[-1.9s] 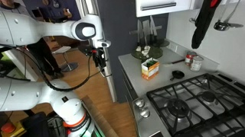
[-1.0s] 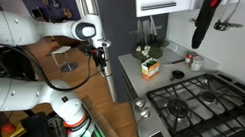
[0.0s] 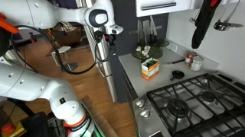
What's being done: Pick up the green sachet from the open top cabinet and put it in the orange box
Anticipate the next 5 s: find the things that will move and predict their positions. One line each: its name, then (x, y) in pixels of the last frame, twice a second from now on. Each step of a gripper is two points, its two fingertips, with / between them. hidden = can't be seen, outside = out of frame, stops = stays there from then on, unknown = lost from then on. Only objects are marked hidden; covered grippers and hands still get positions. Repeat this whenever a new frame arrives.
gripper: (115, 58)/(113, 52) (118, 50)/(117, 44) (124, 38)/(126, 30) (126, 35)/(129, 27) (138, 21)/(143, 10) (145, 10)/outside (148, 8)/outside (151, 7)/outside (164, 4)/outside (165, 5)/outside (167, 7)/outside

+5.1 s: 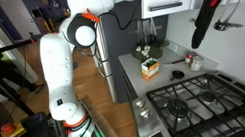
green sachet: hidden hidden hidden hidden hidden hidden hidden hidden (136, 30) (128, 45) (136, 54)
gripper: (168, 7)/outside (171, 4)/outside (172, 1)/outside outside outside outside (145, 8)/(145, 8) (141, 21)/(141, 21) (133, 29)/(134, 29) (126, 45)/(126, 45) (133, 53)/(133, 53)

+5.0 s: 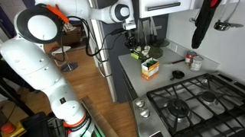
green sachet: (136, 54) (144, 56) (148, 59) (149, 61) (150, 61) (149, 62) (147, 63) stops
gripper: (133, 53)/(133, 53) (143, 55)/(143, 55) (146, 57)/(146, 57) (146, 60)/(146, 60) (148, 60)/(148, 60) (147, 60)/(147, 60) (146, 62)/(146, 62) (145, 64)/(146, 64) (145, 65)/(146, 64) (145, 64)/(147, 63) (143, 61)/(149, 58)

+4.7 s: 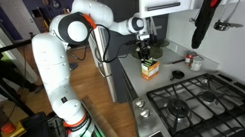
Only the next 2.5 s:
gripper: (145, 64)/(148, 62) (143, 59)/(149, 56) (139, 55)/(145, 50) (129, 51)/(132, 44) (123, 51)/(125, 44) (122, 51)/(122, 46)

